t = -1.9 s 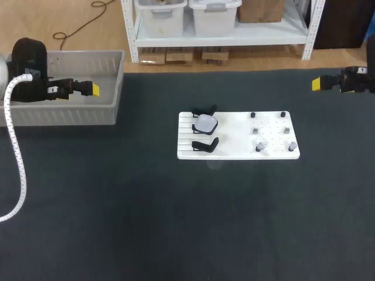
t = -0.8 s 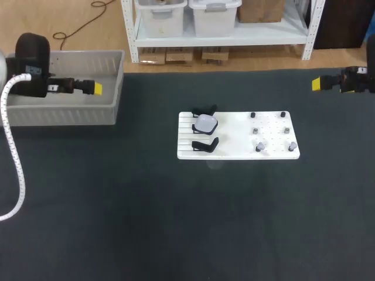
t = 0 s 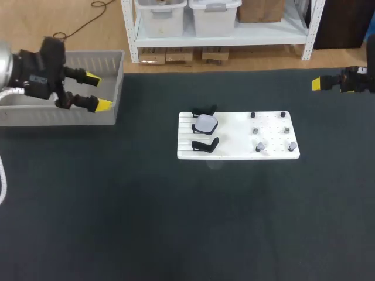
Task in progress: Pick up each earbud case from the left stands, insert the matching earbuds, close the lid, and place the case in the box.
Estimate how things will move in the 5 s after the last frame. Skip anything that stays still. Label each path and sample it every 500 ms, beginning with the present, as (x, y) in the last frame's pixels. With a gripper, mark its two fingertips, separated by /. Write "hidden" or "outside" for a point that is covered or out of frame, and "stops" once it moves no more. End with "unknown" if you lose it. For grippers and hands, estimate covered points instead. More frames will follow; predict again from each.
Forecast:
lavender earbud case: (206, 124) (206, 124) (206, 124) (206, 124) (206, 124) (206, 124) (206, 124) (206, 124) (206, 124) (206, 123) (200, 113)
robot's left gripper: (98, 84)/(108, 105) (130, 83)/(131, 107) (154, 94)/(152, 117) (173, 105)/(170, 125) (186, 112)/(182, 133) (195, 115)/(192, 131) (199, 117)/(196, 129) (201, 119)/(199, 131) (204, 119)/(203, 130) (205, 121)/(204, 131) (204, 120)/(203, 126)

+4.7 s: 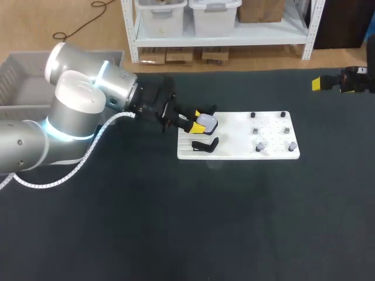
lavender earbud case: (206, 123) (196, 107) (185, 91) (188, 95) (191, 99) (195, 102) stops
robot's left gripper: (205, 123)/(204, 129) (201, 111)/(200, 117) (186, 91)/(185, 98) (183, 94)/(182, 100) (188, 97)/(187, 104) (195, 102)/(194, 109) stops
robot's right gripper: (315, 87)/(341, 89) (315, 87)/(341, 89) (315, 87)/(341, 89) (315, 87)/(341, 89) (303, 86)/(328, 84) (269, 104)/(295, 95) (237, 119)/(264, 109) (211, 119)/(239, 109) (200, 114)/(227, 105) (197, 112)/(225, 104) (196, 111)/(223, 105)

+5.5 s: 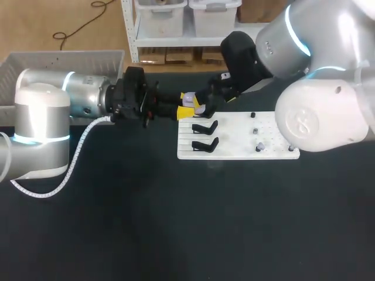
robot's right gripper: (197, 105)/(225, 99) (205, 88)/(234, 80) (247, 108)/(278, 94) (280, 138)/(314, 122) (289, 151)/(314, 136) (286, 152)/(308, 138) (289, 151)/(302, 143) (291, 150)/(301, 144) (290, 150)/(300, 144) stops

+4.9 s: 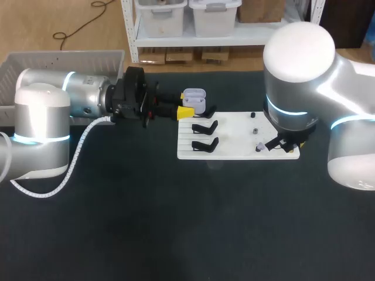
lavender earbud case: (195, 102) (195, 102) (195, 102) (195, 102) (198, 106) (203, 112) (204, 112) stops
lavender earbud: (294, 146) (289, 133) (278, 120) (270, 115) (256, 108) (247, 108) (238, 105) (226, 101) (217, 100) (212, 105) (212, 107)
robot's left gripper: (195, 104)/(194, 110) (195, 104)/(194, 110) (195, 104)/(194, 110) (195, 104)/(194, 110) (196, 105)/(194, 111) (205, 115)/(203, 122) (205, 115)/(203, 122) (205, 115)/(203, 122) (206, 114)/(204, 122) stops
robot's right gripper: (293, 149)/(298, 145) (286, 137)/(293, 134) (272, 122)/(279, 120) (271, 120)/(278, 119) (253, 107)/(261, 107) (244, 110)/(252, 110) (241, 108)/(249, 108) (224, 101)/(232, 101) (215, 101)/(223, 101) (211, 106)/(219, 106) (212, 107)/(219, 107)

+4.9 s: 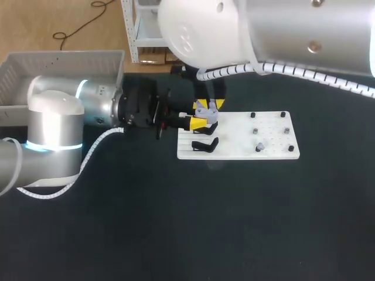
robot's right gripper: (212, 107)/(219, 107) (211, 107)/(218, 107) (212, 108)/(219, 108) (206, 108)/(222, 108) (207, 98)/(248, 104) (250, 116)/(282, 122) (259, 133)/(284, 138) (257, 142)/(275, 145) (256, 147)/(273, 150) (257, 148)/(270, 151) (257, 147)/(269, 150)

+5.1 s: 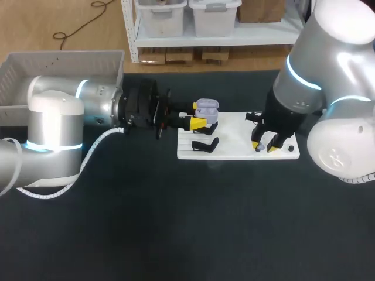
lavender earbud: (261, 146) (261, 146) (262, 145) (262, 131) (254, 108) (230, 104) (214, 102) (209, 103) (205, 104) stops
robot's right gripper: (257, 147)/(269, 150) (258, 147)/(268, 149) (259, 147)/(265, 148) (261, 134)/(267, 136) (250, 103)/(257, 103) (220, 104)/(227, 104) (208, 104)/(215, 104) (203, 106)/(209, 105) (201, 106)/(208, 106) stops

